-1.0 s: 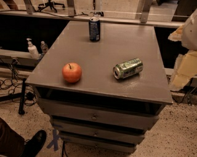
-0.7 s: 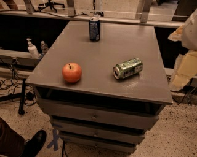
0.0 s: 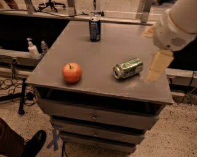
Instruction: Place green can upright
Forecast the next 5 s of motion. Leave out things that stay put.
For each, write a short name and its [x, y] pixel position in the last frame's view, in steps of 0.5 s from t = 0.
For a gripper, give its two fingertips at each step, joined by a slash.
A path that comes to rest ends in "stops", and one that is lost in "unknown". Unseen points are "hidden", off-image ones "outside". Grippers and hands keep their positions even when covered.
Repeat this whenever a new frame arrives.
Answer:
green can: [128, 68] [128, 68] [128, 68] [128, 68] [128, 68] [128, 66] [129, 61] [131, 55] [130, 51] [128, 49] [129, 48]
robot gripper: [150, 82]/[143, 35] [138, 83]/[129, 39] [126, 85]/[115, 43] [127, 84]/[114, 46] [126, 81]/[115, 54] [124, 76]/[117, 60] [124, 69]/[118, 55] [124, 62]/[118, 49] [122, 56]/[118, 45] [120, 52]/[119, 42] [122, 49]/[121, 38]

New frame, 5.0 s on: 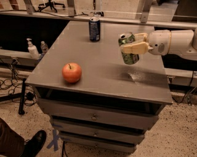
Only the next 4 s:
green can: [129, 48] [131, 49] [134, 52] [135, 54] [137, 56] [137, 57] [138, 59] stops
robot gripper: [122, 49]/[121, 38] [125, 49]/[126, 39] [128, 51]/[129, 42] [130, 53]/[132, 44] [130, 55]/[133, 45] [132, 59]/[137, 45] [135, 69]/[145, 43] [147, 63]/[158, 33] [170, 50]/[186, 16]

